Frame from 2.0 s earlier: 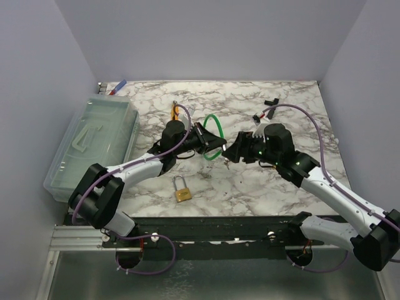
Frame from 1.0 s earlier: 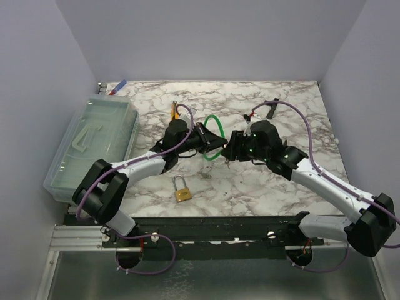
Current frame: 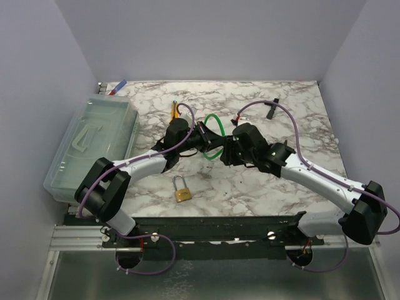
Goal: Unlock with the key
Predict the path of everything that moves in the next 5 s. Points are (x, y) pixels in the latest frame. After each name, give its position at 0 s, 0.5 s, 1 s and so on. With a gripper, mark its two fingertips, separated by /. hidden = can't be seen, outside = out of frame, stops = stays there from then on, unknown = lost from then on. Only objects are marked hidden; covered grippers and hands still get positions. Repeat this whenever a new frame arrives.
green cable lock: (214, 136) (215, 136) (217, 137) (217, 130) (219, 124) (218, 126) (215, 131) (215, 131) (216, 141) (219, 140) (224, 138)
robot's left gripper: (226, 141)/(227, 140) (226, 140)/(227, 140) (227, 141)/(227, 140) (227, 137)/(227, 137) (226, 133)/(227, 133) (225, 133)/(225, 133) (224, 136)/(224, 135) (224, 136)/(224, 136) (220, 141)/(226, 136) (202, 134)/(214, 137) (207, 144)/(217, 158)
robot's right gripper: (221, 158)/(229, 156) (224, 157)/(228, 157) (225, 157)/(228, 157) (222, 153)/(225, 153) (221, 149)/(223, 149) (218, 145)/(229, 145) (218, 146)/(228, 145) (221, 148)/(225, 147) (226, 156)/(229, 156) (236, 148)/(238, 149) (235, 149)/(237, 151)

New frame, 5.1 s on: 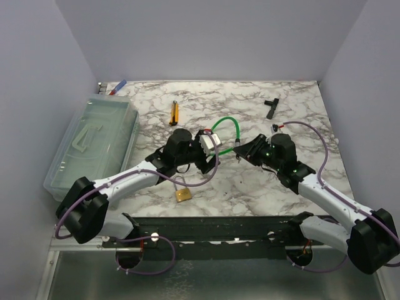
green cable lock: (224, 137) (222, 139) (224, 138) (224, 135) (223, 131) (224, 127) (228, 118) stops
robot's left gripper: (212, 146)/(220, 162) (226, 145)/(229, 159) (231, 150)/(231, 151) (225, 149)/(225, 149) (198, 143)/(199, 144) (190, 137)/(190, 138) (191, 124)/(195, 139) (188, 115)/(195, 134) (178, 111)/(195, 126) (165, 128)/(186, 131) (156, 159)/(177, 156)
robot's right gripper: (234, 150)/(237, 152) (234, 150)/(236, 152) (236, 150)/(238, 152) (239, 149)/(241, 151) (259, 138)/(261, 140) (262, 135)/(264, 138) (258, 132)/(259, 134) (256, 121)/(257, 124) (254, 117)/(262, 128) (247, 110)/(263, 118) (210, 159)/(226, 155)

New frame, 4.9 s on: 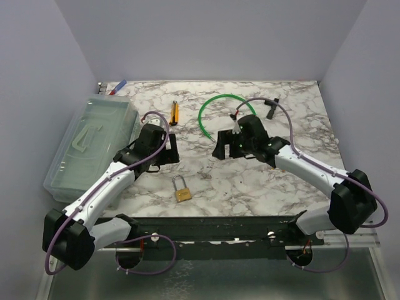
robot's right gripper: (213, 154)/(229, 151) (204, 177)/(217, 171) (200, 175)/(210, 171) (199, 175)/(206, 172) (201, 176)/(206, 173) (203, 173)/(203, 173) (204, 170)/(204, 170) (198, 173)/(210, 168) (202, 178)/(211, 174) (205, 177)/(208, 176) (207, 175)/(207, 175)

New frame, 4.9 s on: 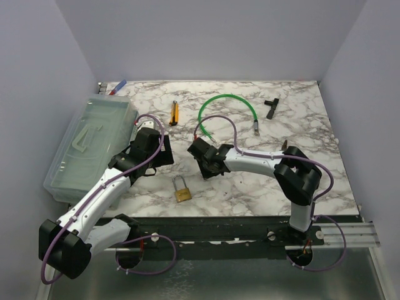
small silver keys on a ring: hidden (206, 178) (197, 173) (195, 175) (197, 176) (196, 175) (195, 166) (189, 150) stops
robot's left gripper: (151, 159)/(171, 156) (152, 159)/(172, 156) (173, 156)/(186, 158) (190, 160)/(196, 164) (195, 163)/(197, 165) (197, 164)/(197, 164) (196, 159)/(196, 159) (187, 143)/(187, 143) stops
robot's right gripper: (207, 175)/(207, 175) (211, 176)/(211, 176) (200, 171)/(200, 171) (197, 171)/(197, 171) (196, 171)/(196, 171) (196, 171)/(196, 171) (199, 173)/(205, 162) (193, 163)/(204, 154) (186, 153)/(196, 145) (186, 151)/(191, 147) (187, 149)/(187, 149)

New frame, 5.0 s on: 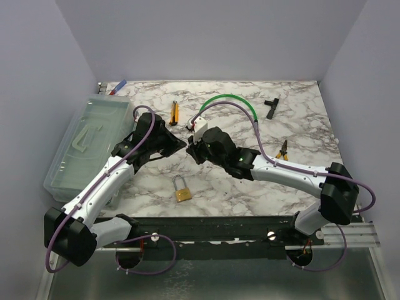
small silver keys on a ring: (188, 151) (191, 155) (191, 148) (190, 152) (190, 149) (192, 146) (192, 148) (193, 150) (192, 151) (196, 154) (207, 154)
robot's left gripper: (186, 144)/(186, 144) (183, 146)/(188, 141) (180, 138)/(186, 137) (191, 141)/(192, 141) (193, 140)/(193, 140) (194, 137)/(194, 137) (195, 137)/(195, 137) (195, 137)/(195, 137) (195, 137)/(195, 137) (187, 135)/(196, 138) (173, 139)/(188, 139)
robot's right gripper: (187, 149)/(187, 149) (191, 152)/(191, 152) (193, 148)/(193, 148) (189, 151)/(189, 151) (187, 158)/(196, 146) (191, 153)/(198, 144) (191, 151)/(195, 145) (190, 151)/(191, 148) (190, 149)/(190, 149) (191, 150)/(191, 150) (207, 151)/(207, 151)

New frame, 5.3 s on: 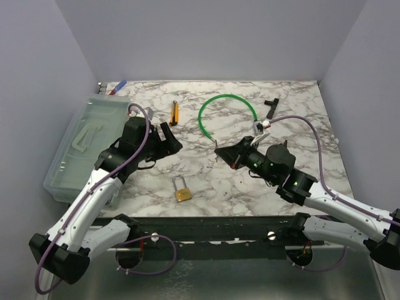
small silver keys on a ring: (216, 152) (224, 155) (226, 158) (231, 159) (233, 160) (235, 162) (236, 163) (237, 164) (233, 165) (224, 170) (217, 173)
brass padlock: (182, 189) (182, 189) (182, 189) (182, 189) (182, 189) (182, 190) (183, 190) (187, 186) (194, 175) (195, 162) (194, 155)
robot's left gripper: (164, 151)/(182, 145) (160, 172)/(179, 163) (168, 191)/(186, 181) (172, 194)/(189, 185) (174, 195)/(190, 189) (176, 195)/(190, 191) (177, 195)/(190, 191) (185, 191)/(198, 187) (192, 180)/(204, 175) (192, 164)/(204, 158) (191, 157)/(203, 151)
robot's right gripper: (217, 149)/(217, 149) (225, 153)/(225, 153) (227, 155)/(227, 155) (232, 156)/(232, 156) (234, 158)/(234, 158) (235, 159)/(235, 159) (237, 160)/(237, 160) (238, 161)/(238, 161) (235, 163)/(235, 163) (223, 168)/(223, 168) (213, 173)/(213, 173)

